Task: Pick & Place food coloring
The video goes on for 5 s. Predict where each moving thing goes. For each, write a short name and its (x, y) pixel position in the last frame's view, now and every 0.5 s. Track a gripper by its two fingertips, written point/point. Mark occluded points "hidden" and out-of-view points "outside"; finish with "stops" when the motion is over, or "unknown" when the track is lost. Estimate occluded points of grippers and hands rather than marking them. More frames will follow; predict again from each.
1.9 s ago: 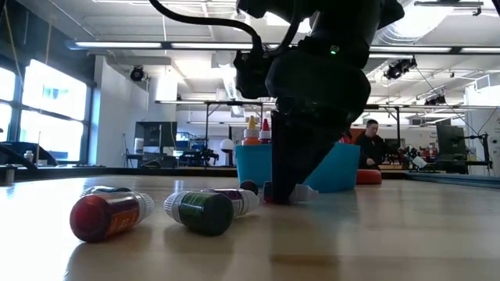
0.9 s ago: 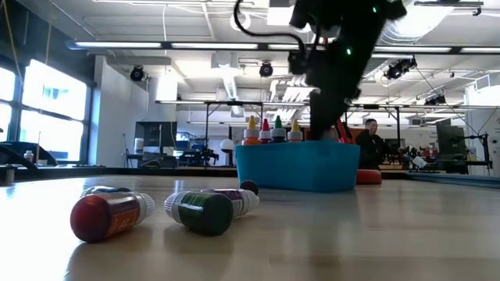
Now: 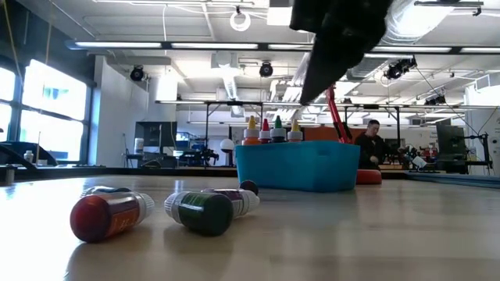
dark food coloring bottle: (105, 197) (105, 197) (105, 197) (105, 197) (105, 197) (105, 197) (105, 197) (105, 197) (141, 186) (234, 140) (288, 104)
robot's left gripper: outside (133, 45)/(109, 26) (143, 124)/(124, 107) (148, 176)/(125, 175) (147, 166)/(114, 165) (123, 153)/(78, 143) (114, 172)/(66, 164) (121, 206)/(77, 206) (123, 208)/(99, 209) (232, 148)/(229, 148) (291, 105)/(292, 104)
robot's right gripper: (301, 100)/(300, 102) (321, 103)/(319, 103) (318, 101)/(317, 101) (317, 101)/(316, 101) (317, 100)/(315, 100) (317, 100)/(315, 100) (317, 100)/(315, 100) (316, 99)/(315, 100) (316, 99)/(315, 100) (351, 114)/(347, 115) (413, 146)/(402, 143)

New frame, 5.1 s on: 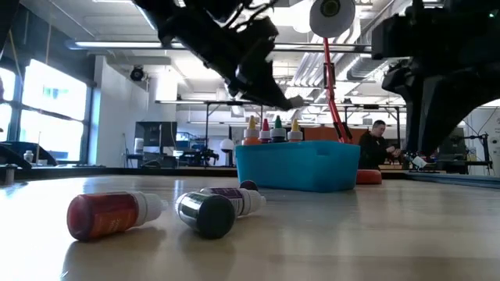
dark purple food coloring bottle: (248, 189) (248, 189) (248, 189) (248, 189) (248, 189) (246, 188) (246, 169) (274, 124) hidden hidden hidden
robot's left gripper: (288, 108)/(290, 107) (282, 112)/(287, 111) (244, 59)/(247, 55) (211, 67)/(212, 63) (206, 71)/(209, 69) (203, 73)/(205, 71) stops
robot's right gripper: (419, 152)/(407, 149) (384, 139)/(376, 137) (267, 112)/(261, 109) (245, 104)/(233, 101) (239, 155)/(224, 149) (250, 188)/(234, 181) (252, 203)/(243, 199) (269, 107)/(263, 106) (314, 146)/(310, 144) (276, 88)/(271, 89) (258, 58)/(242, 63)

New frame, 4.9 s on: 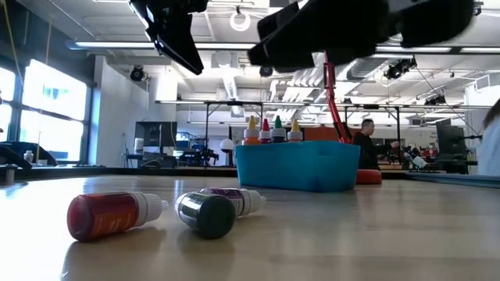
purple food coloring bottle: (232, 201) (232, 201) (237, 201) (264, 168) (291, 136) (296, 129) (296, 129) (296, 128) hidden hidden hidden
white-capped food coloring bottle: hidden hidden hidden hidden hidden hidden hidden hidden (0, 215) (135, 148) hidden
red-orange food coloring bottle: (114, 215) (114, 215) (114, 215) (114, 215) (114, 215) (114, 215) (114, 215) (114, 215) (114, 215) (144, 214) (163, 214)
green food coloring bottle: (205, 214) (205, 214) (205, 214) (205, 214) (205, 214) (205, 214) (205, 214) (205, 214) (205, 214) (215, 213) (218, 213)
robot's left gripper: (201, 75)/(203, 71) (201, 75)/(202, 71) (201, 74)/(202, 71) (201, 74)/(202, 71) (201, 74)/(202, 70) (200, 74)/(201, 69) (127, 53)/(99, 33) (3, 148)/outside outside (82, 180)/(60, 184) (299, 94)/(299, 96)
robot's right gripper: (262, 50)/(249, 55) (228, 161)/(215, 157) (239, 216)/(227, 208) (255, 182)/(244, 180) (295, 126)/(292, 125) (293, 137)/(292, 135) (292, 132)/(289, 130) (291, 131)/(289, 130) (291, 131)/(289, 130) (355, 112)/(349, 114) (394, 95)/(388, 99)

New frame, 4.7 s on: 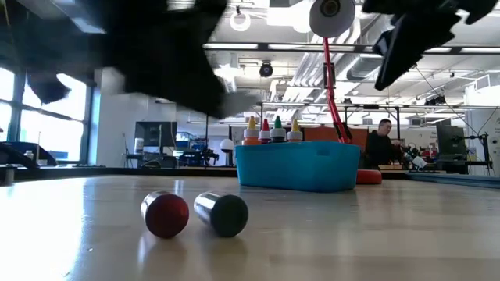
red-orange food coloring bottle: (164, 214) (162, 214) (161, 214) (159, 215) (160, 215) (154, 214) (120, 214) (62, 215) stops
green food coloring bottle: (221, 213) (216, 213) (210, 214) (207, 214) (208, 214) (213, 212) (258, 202) (306, 189) (299, 187) (295, 186) (294, 186)
robot's left gripper: (220, 109)/(212, 115) (301, 101)/(302, 101) (303, 134)/(306, 135) (283, 67)/(283, 62) (246, 16)/(243, 12) (238, 20)/(234, 15) (234, 21)/(230, 15) (234, 21)/(229, 16) (232, 22)/(228, 17) (226, 19)/(221, 9) outside
robot's right gripper: (381, 86)/(374, 90) (400, 117)/(391, 119) (388, 111)/(379, 114) (336, 47)/(327, 54) (253, 69)/(230, 69) (203, 152)/(168, 142) (230, 230)/(193, 215) (245, 156)/(227, 149) (311, 178)/(309, 171) (298, 169)/(300, 164) (297, 161)/(298, 154)

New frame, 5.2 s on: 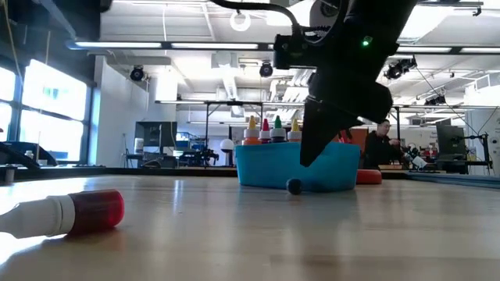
red-orange food coloring bottle: (62, 215) (62, 215) (60, 212) (130, 195) (292, 117) (312, 127) hidden hidden hidden hidden hidden
robot's left gripper: (87, 24)/outside (79, 144)/(91, 119) (63, 219)/(66, 216) (130, 201)/(133, 200) (301, 112)/(307, 110) (313, 141)/(321, 138) (285, 76)/(293, 71) outside outside stops
robot's right gripper: (302, 162)/(303, 156) (361, 130)/(355, 126) (364, 33)/(361, 40) (385, 19)/(378, 31) outside outside (386, 1)/(383, 9) (289, 145)/(300, 144) (275, 165)/(290, 166) (285, 173)/(300, 173) (293, 191)/(306, 189)

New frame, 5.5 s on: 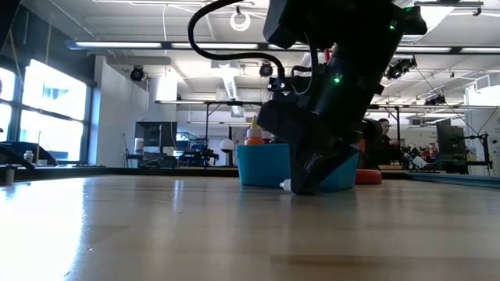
green food coloring bottle: (298, 186) (302, 120) hidden hidden hidden hidden hidden hidden hidden hidden hidden
robot's left gripper: outside outside outside outside (131, 15)/(124, 9) (115, 22)/(106, 15) (129, 72)/(123, 69) (131, 80)/(126, 75) stops
robot's right gripper: (298, 190)/(304, 188) (299, 132)/(303, 130) (327, 142)/(333, 135) (329, 21)/(334, 18) (423, 47)/(418, 52) (445, 38)/(431, 48) (471, 2)/(451, 11) outside/(468, 1) (434, 31)/(419, 36) (422, 39)/(410, 43) (422, 39)/(410, 44)

